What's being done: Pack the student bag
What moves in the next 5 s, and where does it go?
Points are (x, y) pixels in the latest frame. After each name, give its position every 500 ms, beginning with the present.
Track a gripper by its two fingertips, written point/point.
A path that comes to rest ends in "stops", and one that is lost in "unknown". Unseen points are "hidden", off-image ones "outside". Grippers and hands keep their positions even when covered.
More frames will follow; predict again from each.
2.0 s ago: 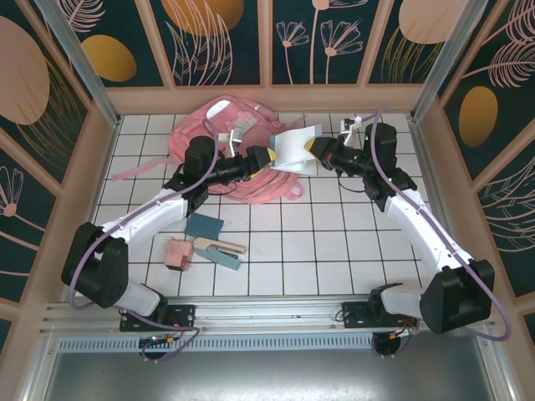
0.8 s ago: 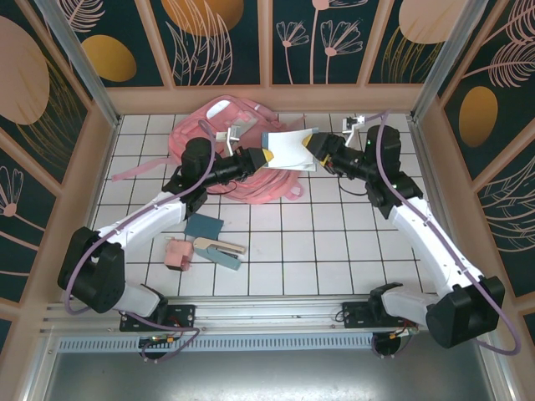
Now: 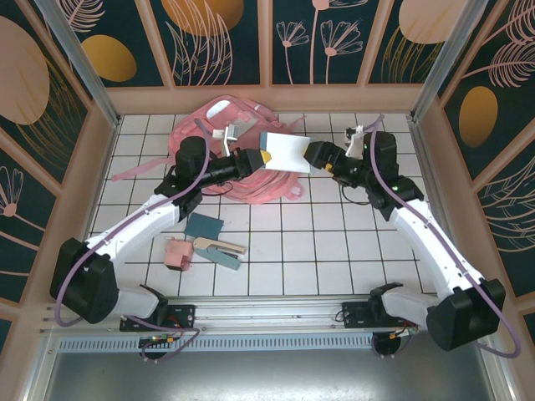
white notebook with blue spine: (285, 152) (293, 153) (310, 161) (328, 169) (331, 172) (330, 173) (334, 179) (326, 181) hidden hidden hidden
pink backpack: (236, 150) (236, 150) (236, 150) (236, 150) (236, 150) (236, 150) (242, 152) (269, 171) (274, 170) stops
robot's left gripper: (267, 158)/(268, 157) (270, 157)/(271, 156) (259, 155)/(271, 153) (251, 160)/(272, 166) (251, 160)/(273, 171) (263, 164)/(264, 165) (267, 145)/(267, 145) (276, 135)/(276, 135) (274, 125)/(275, 125) stops
robot's right gripper: (305, 152)/(323, 164) (303, 151)/(306, 159) (318, 157)/(319, 159) (337, 168)/(339, 169) (339, 171)/(341, 172) (338, 171)/(341, 173) (342, 177)/(344, 179) (335, 180)/(336, 182) (305, 178)/(306, 181) (261, 169)/(263, 171) (246, 165)/(258, 178)

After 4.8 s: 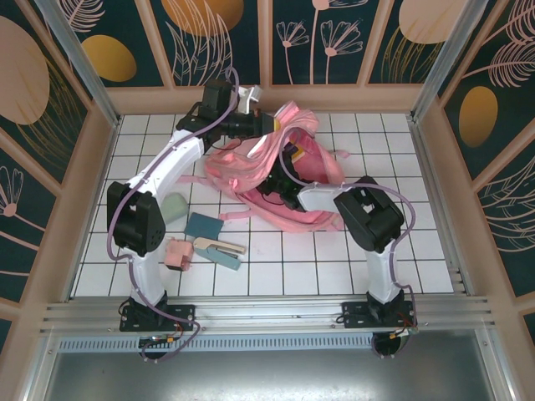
blue and beige stapler: (219, 252) (219, 252) (219, 252) (219, 252) (219, 252) (219, 252) (219, 252) (221, 251) (242, 240) (284, 210) (292, 176)
robot's left gripper: (277, 126)/(277, 126) (275, 125)/(276, 125) (274, 136)/(274, 136) (272, 135)/(272, 135) (272, 139)/(272, 139) (268, 138)/(268, 137) (268, 138)/(268, 138) (268, 138)/(268, 138) (267, 137)/(267, 137) (266, 136)/(266, 136) (262, 125)/(262, 125)
robot's right gripper: (242, 167)/(250, 176) (262, 164)/(277, 180) (291, 173)/(311, 178) (244, 216)/(265, 200) (221, 242)/(235, 225) (222, 250)/(232, 237) (224, 249)/(231, 241) (226, 248)/(228, 246) (241, 249)/(243, 247) (303, 215)/(305, 215) (299, 184)/(301, 185)

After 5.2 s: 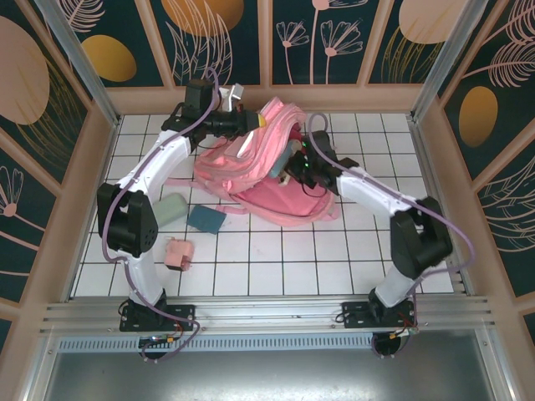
dark teal wallet: (206, 219) (206, 219) (206, 219) (206, 219) (206, 219) (206, 219) (206, 219) (206, 219) (206, 220) (227, 217) (283, 192)
robot's right gripper: (289, 169)/(290, 170) (264, 149)/(265, 151) (255, 132)/(262, 146) (268, 141)/(276, 153) (289, 177)/(299, 182) (218, 225)/(234, 210) (207, 228)/(226, 207) (203, 231)/(221, 210) (203, 232)/(214, 218) (223, 235)/(234, 223) (276, 220)/(291, 213)

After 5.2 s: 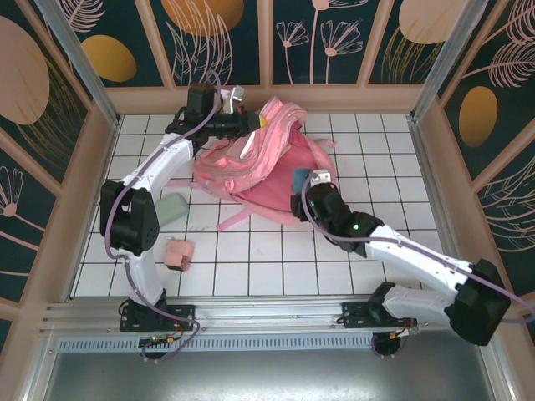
dark teal wallet: (306, 182) hidden hidden hidden (279, 147) stops
robot's right gripper: (296, 197)/(311, 195) (270, 153)/(286, 154) (265, 146)/(287, 153) (274, 155)/(299, 161) (256, 216)/(276, 201) (202, 251)/(209, 220) (166, 239)/(177, 214) (158, 257)/(172, 229) (178, 255)/(192, 227) (194, 260)/(208, 233) (182, 258)/(197, 232)

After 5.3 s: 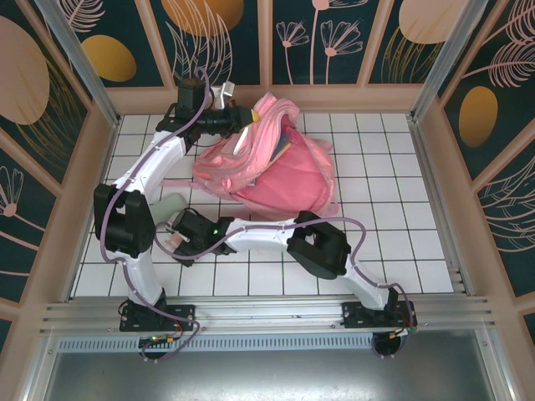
pink pencil sharpener: (182, 243) (187, 242) (214, 236) hidden hidden hidden (278, 169) stops
pale green case: (160, 214) (160, 214) (160, 214) (160, 214) (160, 214) (160, 214) (160, 214) (160, 214) (160, 214) (160, 221) (161, 238)
robot's right gripper: (181, 253)/(198, 229) (186, 247)/(197, 233) (212, 245)/(225, 230) (278, 200)/(297, 193) (275, 178)/(293, 174) (265, 174)/(292, 167) (269, 189)/(293, 178) (193, 219)/(208, 202) (157, 200)/(174, 187) (161, 206)/(176, 195) (160, 239)/(173, 221)

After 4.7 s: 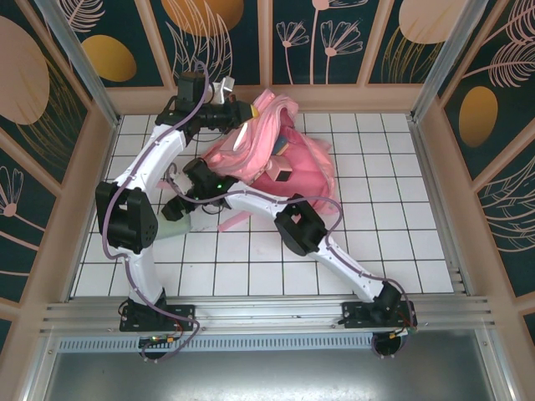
pale green case: (160, 226) (161, 246) (161, 258) (162, 259) (169, 259) (184, 259) (191, 259) (191, 259) (202, 255) (240, 235) (299, 185)
robot's right gripper: (164, 215)/(178, 203) (161, 247)/(174, 227) (164, 251)/(178, 229) (164, 265)/(176, 240) (167, 263)/(176, 244) (193, 263)/(203, 245) (192, 274)/(205, 248) (200, 281)/(212, 254) (206, 272)/(215, 253) (243, 262)/(256, 245) (306, 202)/(326, 197)

